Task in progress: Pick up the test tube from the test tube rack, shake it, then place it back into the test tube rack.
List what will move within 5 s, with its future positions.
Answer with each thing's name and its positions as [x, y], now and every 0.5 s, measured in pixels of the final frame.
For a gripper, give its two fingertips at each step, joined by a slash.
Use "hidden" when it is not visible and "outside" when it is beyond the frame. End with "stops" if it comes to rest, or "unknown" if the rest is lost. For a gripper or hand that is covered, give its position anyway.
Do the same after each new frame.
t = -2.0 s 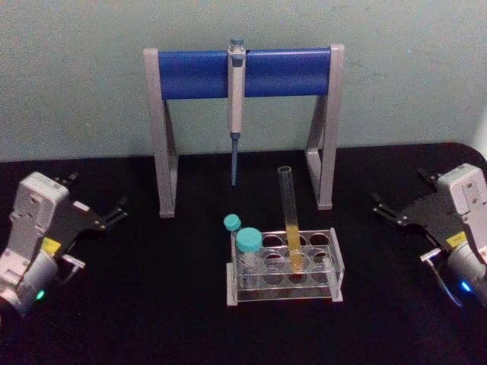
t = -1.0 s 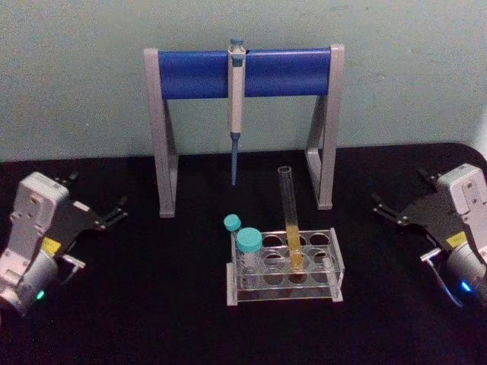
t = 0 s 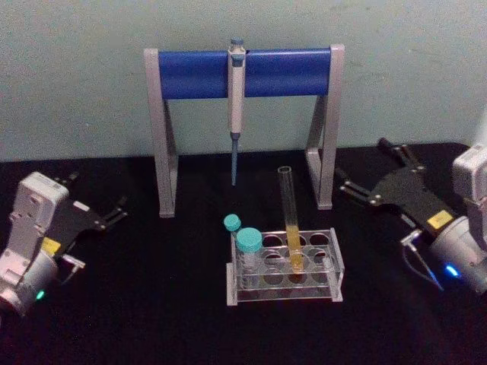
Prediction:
glass test tube with yellow liquid: [291, 220] [291, 220] [291, 220] [291, 220] [291, 220] [291, 220] [291, 219] [292, 219] [293, 215] [300, 195] [321, 154]
robot's right gripper: [340, 170]/[382, 141] [294, 187]/[329, 154] [274, 199]/[306, 170] [270, 205]/[302, 176] [272, 205]/[303, 177] [273, 202]/[300, 178] [281, 195]/[293, 185] [284, 193]/[292, 187] [284, 193]/[292, 187] [292, 170]/[300, 164] [321, 127]/[331, 120]

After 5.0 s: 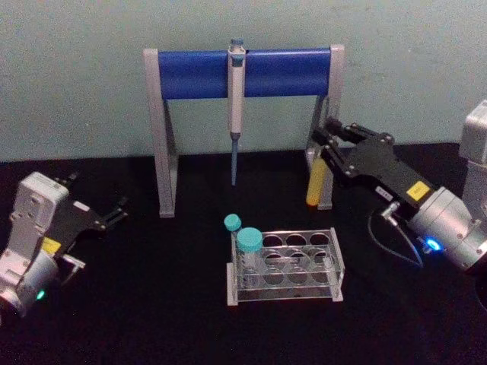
glass test tube with yellow liquid: [321, 154] [336, 146] [327, 148] [314, 173] [355, 179] [342, 159] [330, 138] [341, 153] [352, 167] [334, 154] [311, 164]
robot's right gripper: [321, 127]/[331, 120] [335, 122]/[345, 115] [326, 125]/[336, 118] [313, 147]/[321, 139] [351, 155]/[360, 147] [360, 122]/[370, 115] [329, 113]/[339, 106] [314, 143]/[322, 135] [346, 149]/[355, 142] [334, 125]/[343, 118] [305, 134]/[313, 128]

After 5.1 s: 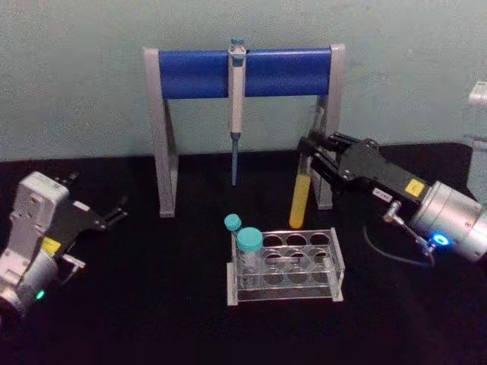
glass test tube with yellow liquid: [307, 168] [340, 176] [351, 154] [326, 148] [326, 164] [331, 166] [321, 170] [309, 179] [303, 189] [299, 194] [298, 199]
robot's right gripper: [306, 139]/[313, 132] [340, 151]/[348, 143] [349, 126]/[359, 119] [324, 118]/[333, 112] [326, 133]/[333, 127] [334, 138]/[342, 131] [321, 140]/[329, 133] [306, 154]/[313, 146] [298, 163]/[306, 156] [297, 168]/[304, 161] [295, 174]/[302, 166]

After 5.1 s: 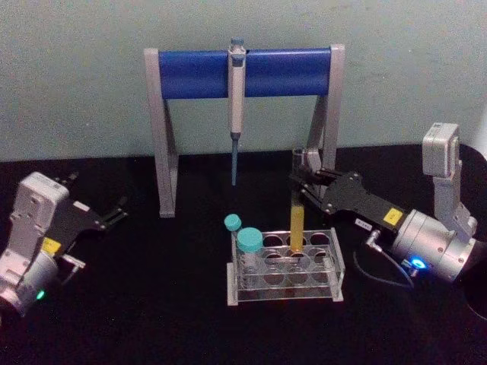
glass test tube with yellow liquid: [298, 200] [295, 206] [293, 213] [293, 216] [293, 218] stops
robot's right gripper: [294, 175]/[301, 168] [290, 182]/[297, 175] [288, 189]/[294, 181] [287, 192]/[294, 185] [286, 195]/[293, 188] [286, 197]/[293, 190] [286, 197]/[293, 190] [286, 197]/[293, 190] [283, 199]/[294, 187] [276, 206]/[300, 180] [275, 209]/[303, 179]

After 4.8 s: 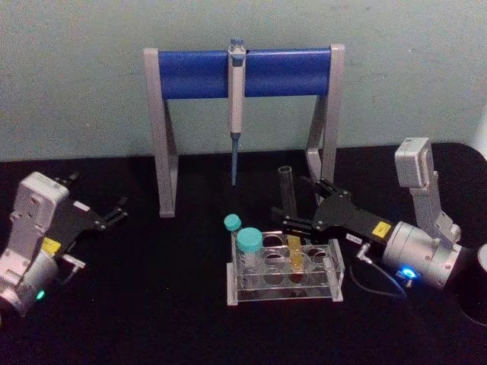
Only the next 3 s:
robot's right gripper: [275, 209]/[303, 179] [275, 206]/[304, 175] [310, 159]/[349, 129] [368, 159]/[416, 143] [369, 186]/[415, 174] stops

